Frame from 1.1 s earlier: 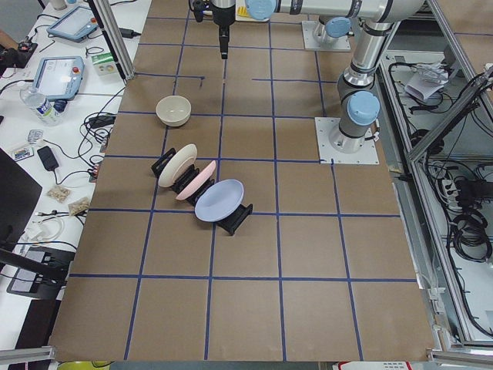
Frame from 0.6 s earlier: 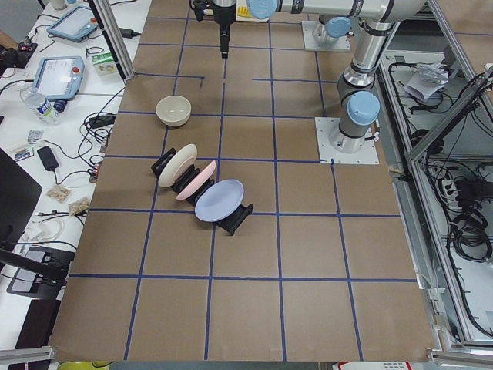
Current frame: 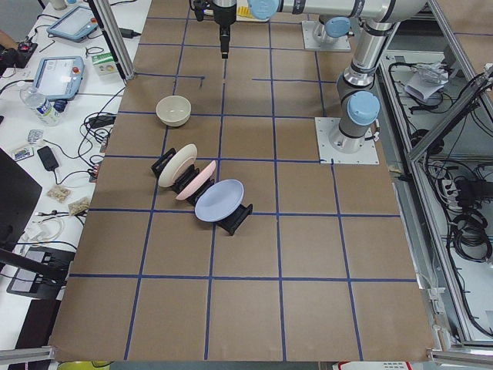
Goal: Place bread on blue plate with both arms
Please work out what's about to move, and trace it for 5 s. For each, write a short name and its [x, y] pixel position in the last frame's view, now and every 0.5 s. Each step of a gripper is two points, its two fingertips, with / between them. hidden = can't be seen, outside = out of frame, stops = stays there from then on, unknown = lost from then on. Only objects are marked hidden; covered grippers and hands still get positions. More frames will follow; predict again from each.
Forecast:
blue plate: [220, 200] [220, 200] [220, 200] [220, 200] [220, 200] [220, 200] [219, 200] [219, 200] [219, 200] [223, 195] [229, 173]
left gripper: [225, 59]/[225, 55] [224, 59]/[224, 55] [222, 76]/[221, 71] [219, 102]/[217, 96] [232, 164]/[225, 154] [236, 196]/[226, 186] [238, 218]/[225, 208] [234, 217]/[225, 210] [231, 216]/[226, 211] [234, 210]/[230, 206] [239, 188]/[235, 185]

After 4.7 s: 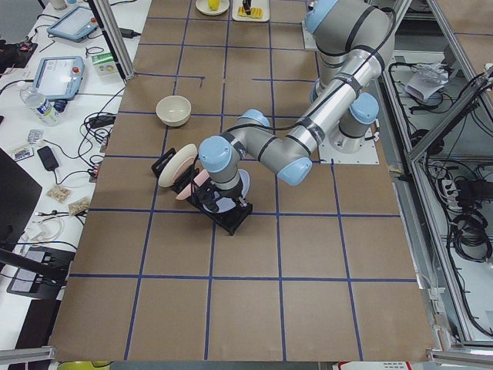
blue plate: [226, 191] [231, 157] [237, 123] [240, 94] [234, 85] [227, 76] stops
yellow ridged bread: [250, 12] hidden hidden hidden hidden hidden hidden [236, 18] [233, 39] [230, 60] [228, 70]
left gripper: [236, 206]/[233, 203] [241, 173]/[237, 170] [245, 140]/[241, 137] [247, 112]/[243, 110] [241, 103]/[239, 100] [236, 94]/[235, 90] [229, 94]/[228, 89] [222, 93]/[220, 86] [224, 75]/[223, 70] [226, 57]/[225, 53] [227, 49]/[227, 45]
right gripper: [248, 15]/[247, 10] outside outside outside outside outside outside [234, 20]/[235, 15] [231, 41]/[232, 36] [227, 61]/[229, 57] [225, 67]/[227, 62]

